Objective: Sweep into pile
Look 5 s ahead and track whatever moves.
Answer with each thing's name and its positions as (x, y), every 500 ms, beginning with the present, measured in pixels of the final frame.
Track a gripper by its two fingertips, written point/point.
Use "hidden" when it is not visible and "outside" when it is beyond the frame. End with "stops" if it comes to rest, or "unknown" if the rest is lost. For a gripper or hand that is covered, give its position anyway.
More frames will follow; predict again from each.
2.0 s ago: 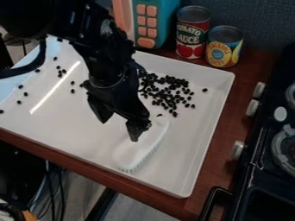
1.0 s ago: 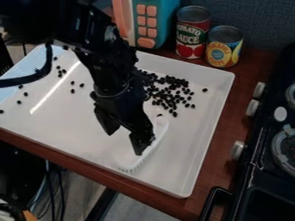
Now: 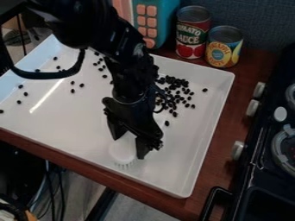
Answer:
white scrub brush: (135, 140) (150, 140) (169, 139) (177, 125) (180, 109) (177, 95) (164, 86) (149, 79) (125, 75) (105, 74) (90, 71)
white tray: (113, 108) (113, 108) (113, 108) (113, 105) (113, 101) stops
black beans: (154, 89) (154, 89) (154, 89) (154, 85) (153, 79) (151, 77) (141, 75) (128, 72) (107, 71) (90, 71) (80, 70)
black robot gripper: (115, 139)/(141, 159) (129, 137)/(152, 159) (147, 132)/(163, 159) (156, 119)/(174, 143) (160, 106)/(180, 124) (157, 93)/(180, 107) (146, 88)/(171, 97) (134, 85)/(160, 88) (109, 81)/(135, 83) (88, 79)/(114, 81) (71, 76)/(99, 78)

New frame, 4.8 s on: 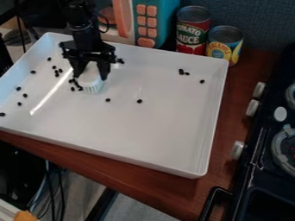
white scrub brush: (95, 72) (82, 69) (101, 57) (158, 74) (195, 84) (200, 84) (194, 83) (170, 80) (144, 76) (109, 71) (84, 69)
black beans: (83, 70) (75, 70) (74, 70) (74, 70) (74, 70) (74, 70) (74, 70) (74, 70) (74, 70) (72, 70) (68, 70)
black robot gripper: (76, 77)/(104, 80) (63, 73)/(91, 75) (86, 61)/(114, 64) (142, 78)/(171, 81) (178, 89)/(208, 92) (184, 90)/(213, 93) (179, 89)/(207, 92) (155, 85)/(182, 88) (130, 80)/(156, 83) (94, 75)/(120, 77) (66, 73)/(93, 74)

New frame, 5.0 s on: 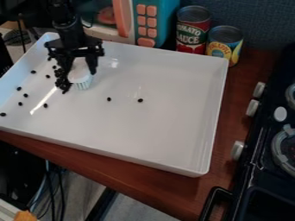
white scrub brush: (84, 69) (80, 66) (111, 74) (148, 94) (152, 110) (140, 101) (110, 95) (79, 89) (72, 85) (87, 75) (128, 92)
black robot gripper: (66, 73)/(93, 74) (63, 73)/(91, 72) (96, 83)/(125, 79) (133, 103)/(162, 99) (137, 115)/(167, 116) (125, 107)/(153, 110) (93, 98)/(121, 104) (61, 90)/(88, 97) (53, 86)/(80, 95) (69, 73)/(96, 82) (110, 86)/(136, 102)

